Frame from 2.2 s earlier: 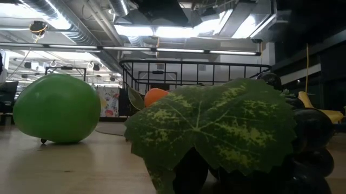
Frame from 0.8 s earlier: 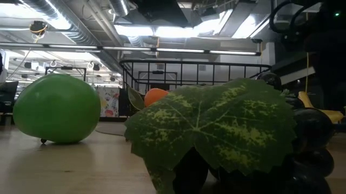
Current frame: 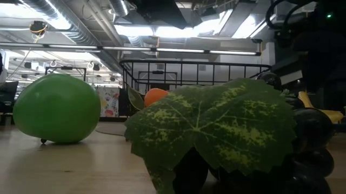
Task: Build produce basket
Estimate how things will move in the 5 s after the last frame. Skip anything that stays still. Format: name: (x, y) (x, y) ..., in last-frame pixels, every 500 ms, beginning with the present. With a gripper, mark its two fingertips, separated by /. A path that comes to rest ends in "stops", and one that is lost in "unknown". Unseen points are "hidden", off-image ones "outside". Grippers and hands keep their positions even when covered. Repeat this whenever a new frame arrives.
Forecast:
robot's right gripper: (309, 98)/(313, 97) (296, 103)/(301, 102) outside outside outside (292, 15)/(293, 21) (298, 18)/(299, 25) (289, 29)/(291, 34) (295, 28)/(300, 36) (300, 94)/(309, 96) (285, 120)/(295, 124)

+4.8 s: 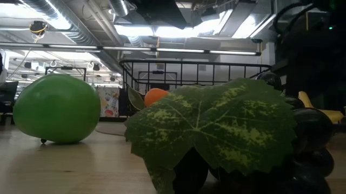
dark green cucumber: hidden hidden hidden hidden (272, 50) (252, 47) (232, 45) (212, 42) stops
robot's left gripper: (185, 26)/(186, 25) (185, 26)/(186, 25) (185, 26)/(186, 25) (185, 26)/(186, 25) (184, 27)/(185, 26) (184, 28)/(185, 26) (183, 29)/(184, 28) (145, 21)/(145, 20) (113, 33)/(111, 32) (110, 43)/(108, 42) (110, 43)/(108, 42)
robot's right gripper: (286, 105)/(295, 110) (280, 135)/(289, 138) (288, 141)/(294, 141) (305, 122)/(307, 121) (272, 60)/(274, 60) (213, 47)/(215, 48) (208, 48)/(211, 48) stops

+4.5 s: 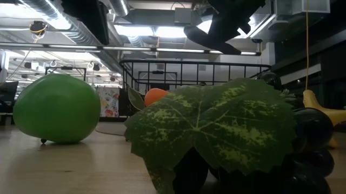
dark green cucumber: (211, 42) (211, 42) (211, 42) (211, 42) (211, 42) (211, 42) (211, 42) (211, 42) (210, 43) (204, 44) hidden
robot's right gripper: (207, 49)/(210, 50) (207, 49)/(210, 50) (206, 50)/(209, 51) (206, 50)/(209, 51) (206, 50)/(209, 51) (206, 50)/(209, 51) (206, 50)/(209, 51) (206, 50)/(209, 51) (206, 50)/(209, 51) (201, 59)/(204, 60) (195, 49)/(199, 50)

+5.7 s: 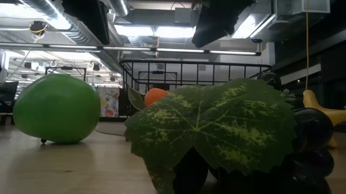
yellow starfruit: (322, 118) (322, 118) (322, 118) (323, 119) (324, 119) (300, 74) (276, 30) hidden (228, 4) (230, 18) (231, 27)
robot's left gripper: (111, 43)/(109, 42) (111, 43)/(109, 42) (111, 42)/(109, 42) (111, 42)/(109, 42) (111, 42)/(109, 42) (111, 42)/(109, 42) (111, 42)/(109, 42) (111, 42)/(109, 42) (111, 42)/(110, 42) (113, 41)/(112, 40) (100, 43)/(98, 41)
robot's right gripper: (193, 47)/(197, 49) outside/(249, 24) (332, 36)/(297, 52) (329, 105)/(299, 105) (325, 122)/(303, 120) (313, 104)/(311, 104) (280, 27)/(280, 27) outside outside (233, 19)/(233, 19) (233, 24)/(233, 24)

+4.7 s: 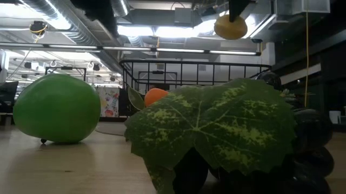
robot's left gripper: (120, 36)/(119, 35) (28, 55)/(25, 54) outside outside outside (12, 108)/(11, 108) (38, 75)/(33, 70) outside outside outside outside
robot's right gripper: (233, 23)/(233, 23) (233, 24)/(233, 24) (234, 24)/(234, 24) (234, 24)/(234, 24) (234, 24)/(234, 24) (234, 24)/(234, 24) (234, 24)/(234, 24) (234, 24)/(234, 24) (234, 24)/(234, 24) (234, 25)/(234, 24) (210, 14)/(210, 14)

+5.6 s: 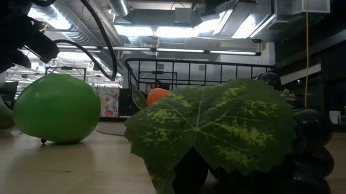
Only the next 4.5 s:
black wire basket: (200, 98) (200, 98) (200, 98) (190, 97) (182, 97) (182, 97) (182, 97) (182, 97) (176, 99) (175, 99)
robot's right gripper: (206, 8)/(206, 13) (243, 27)/(245, 32) (292, 83)/(291, 82) (262, 100)/(264, 99) (240, 88)/(243, 84) (218, 56)/(222, 55) (200, 11)/(197, 25) (201, 53)/(198, 66) (179, 77)/(180, 83) (156, 50)/(158, 60)

